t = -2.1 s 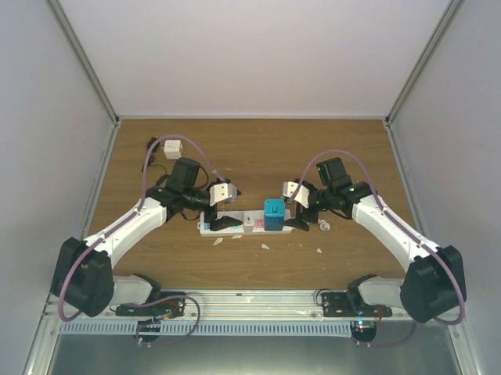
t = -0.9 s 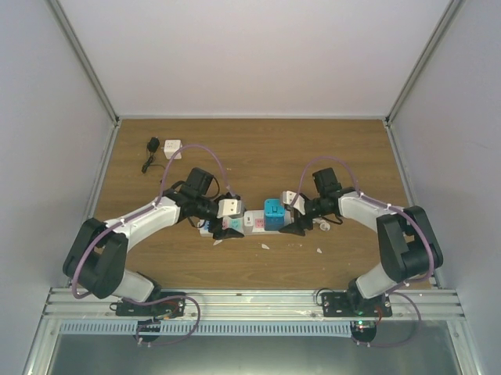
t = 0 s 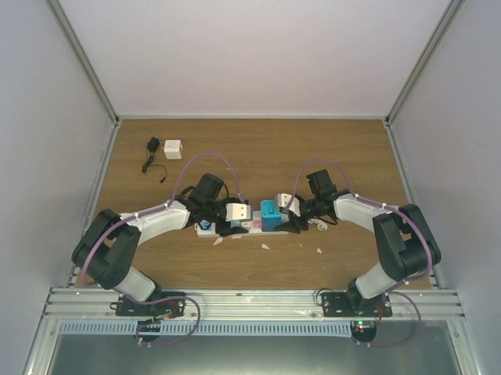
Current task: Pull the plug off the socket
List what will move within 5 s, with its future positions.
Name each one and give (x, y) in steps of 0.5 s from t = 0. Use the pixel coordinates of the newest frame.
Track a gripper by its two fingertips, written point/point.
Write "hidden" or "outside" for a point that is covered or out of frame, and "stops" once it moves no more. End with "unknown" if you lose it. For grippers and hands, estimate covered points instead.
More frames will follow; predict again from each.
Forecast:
white power strip: (243, 223) (242, 224) (240, 227) (239, 227) (238, 227) (237, 227) (237, 227) (237, 227) (237, 227) (236, 227) (229, 227)
small white charger plug: (245, 221) (244, 222) (243, 223) (242, 223) (235, 212) (214, 180) (171, 182) (144, 184) (139, 184) (139, 184) hidden
light blue adapter plug: (270, 209) (269, 209) (268, 211) (267, 211) (266, 211) (265, 210) (265, 210) (265, 210) (265, 210) (263, 210) (255, 211)
dark blue cube adapter: (271, 220) (270, 221) (269, 223) (268, 223) (267, 222) (265, 222) (265, 222) (265, 222) (265, 222) (264, 222) (256, 222)
robot's left gripper: (247, 213)/(247, 232) (246, 216)/(246, 231) (245, 217)/(245, 232) (244, 217)/(244, 233) (242, 209)/(242, 225) (214, 169)/(218, 184) (166, 169)/(171, 183) (145, 178)/(149, 191) (140, 174)/(144, 189) (143, 170)/(150, 189) (168, 162)/(178, 181)
robot's right gripper: (275, 229)/(275, 212) (274, 230)/(274, 213) (274, 231)/(272, 214) (272, 231)/(271, 214) (271, 231)/(270, 214) (270, 230)/(269, 214) (270, 230)/(269, 213) (270, 230)/(269, 213) (270, 230)/(269, 213) (270, 230)/(269, 214) (262, 230)/(261, 213)

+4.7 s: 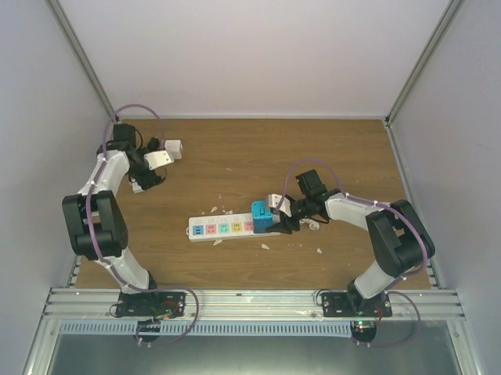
white power strip: (235, 227) (224, 228) (215, 229) stops
light blue adapter plug: (261, 210) (250, 211) (241, 212) (240, 212) stops
dark blue cube adapter: (262, 222) (251, 223) (243, 223) stops
robot's left gripper: (151, 164)/(160, 183) (183, 171)/(193, 189) (215, 194)/(220, 213) (227, 199)/(232, 215) (237, 204)/(241, 219) (240, 206)/(240, 219) (244, 214)/(244, 226) (243, 214)/(243, 222) stops
robot's right gripper: (267, 230)/(266, 213) (256, 231)/(255, 215) (246, 232)/(245, 215) (246, 235)/(245, 215) (246, 235)/(245, 216) (247, 233)/(246, 216) (247, 233)/(246, 215) (246, 233)/(244, 213) (243, 232)/(242, 214) stops

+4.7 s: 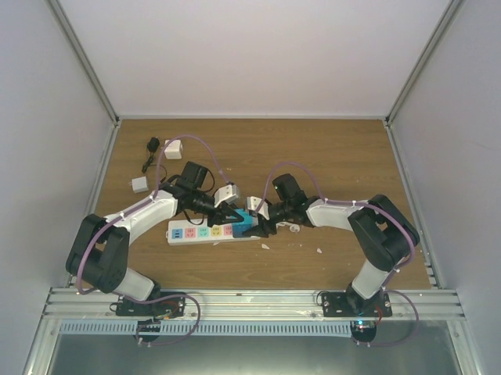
light blue adapter plug: (241, 216) (235, 213) (229, 210) (225, 208) (228, 211) (229, 213) (228, 212) (229, 205) (238, 187) (237, 183) (229, 189)
robot's left gripper: (243, 216)/(243, 220) (242, 216)/(242, 220) (227, 206)/(228, 210) (226, 206)/(226, 211) (229, 210)/(229, 216) (229, 211)/(229, 217) (229, 211)/(230, 217) (228, 190)/(229, 211) (211, 157)/(220, 186) (215, 172)/(222, 193) (218, 169)/(222, 192)
robot's right gripper: (243, 233)/(242, 216) (243, 233)/(242, 216) (245, 236)/(243, 216) (244, 225)/(241, 202) (242, 219)/(239, 202) (237, 222)/(235, 212) (235, 218)/(234, 213) (235, 213)/(234, 209) (249, 185)/(248, 180) (245, 190)/(243, 185) (237, 196)/(235, 192)

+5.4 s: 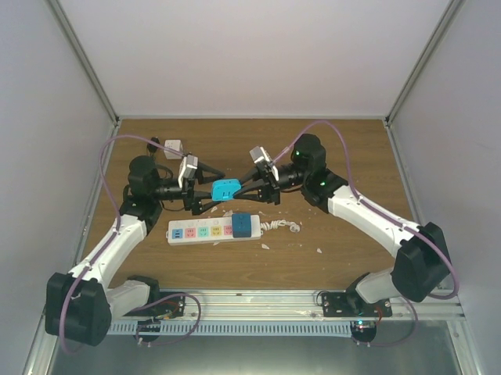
robot's left gripper: (224, 175)/(224, 198) (226, 178)/(225, 201) (220, 172)/(224, 190) (218, 168)/(224, 185) (218, 166)/(223, 189) (218, 168)/(220, 194) (221, 172)/(224, 199) (221, 172)/(226, 198) (217, 171)/(221, 187) (218, 177)/(219, 187) (218, 180)/(219, 187)

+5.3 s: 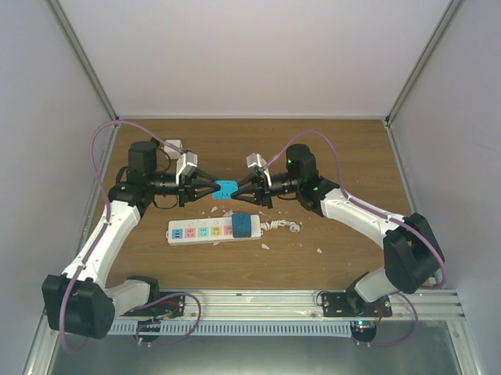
light blue adapter plug: (225, 190) (213, 182) (194, 178) (181, 182) hidden hidden hidden hidden hidden (183, 179) hidden
robot's left gripper: (218, 182)/(219, 186) (208, 176)/(209, 180) (189, 169)/(193, 173) (180, 180)/(183, 184) (180, 173)/(183, 177) (183, 170)/(185, 173) (185, 175)/(190, 183) (185, 157)/(202, 180) (192, 142)/(212, 167) (214, 167)/(225, 195) (236, 205)/(237, 234)
robot's right gripper: (232, 196)/(231, 191) (232, 203)/(234, 179) (234, 201)/(237, 174) (235, 201)/(238, 174) (234, 202)/(237, 176) (234, 203)/(237, 176) (235, 204)/(237, 178) (239, 198)/(243, 169) (246, 196)/(253, 164) (260, 232)/(259, 201) (259, 241)/(257, 211)

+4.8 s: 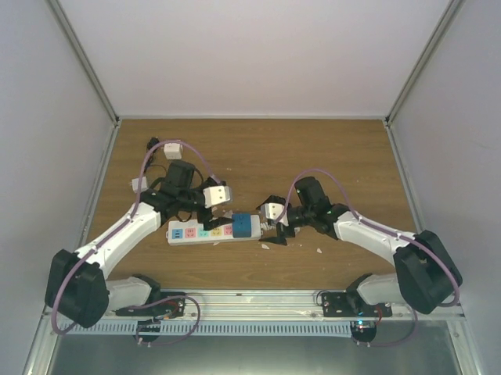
dark blue cube adapter: (242, 225) (242, 226) (243, 226) (242, 227) (242, 228) (240, 229) (238, 230) (221, 220) (191, 202) (161, 199) (157, 205)
robot's left gripper: (229, 191)/(233, 221) (238, 213)/(239, 241) (240, 215)/(241, 233) (242, 218)/(241, 236) (241, 217)/(241, 236) (239, 216)/(239, 234) (239, 218)/(238, 236) (219, 208)/(221, 227) (184, 190)/(191, 204) (150, 193)/(159, 198) (142, 201)/(151, 202)
robot's right gripper: (260, 240)/(257, 209) (258, 242)/(257, 212) (255, 240)/(256, 211) (253, 242)/(253, 214) (251, 241)/(250, 218) stops

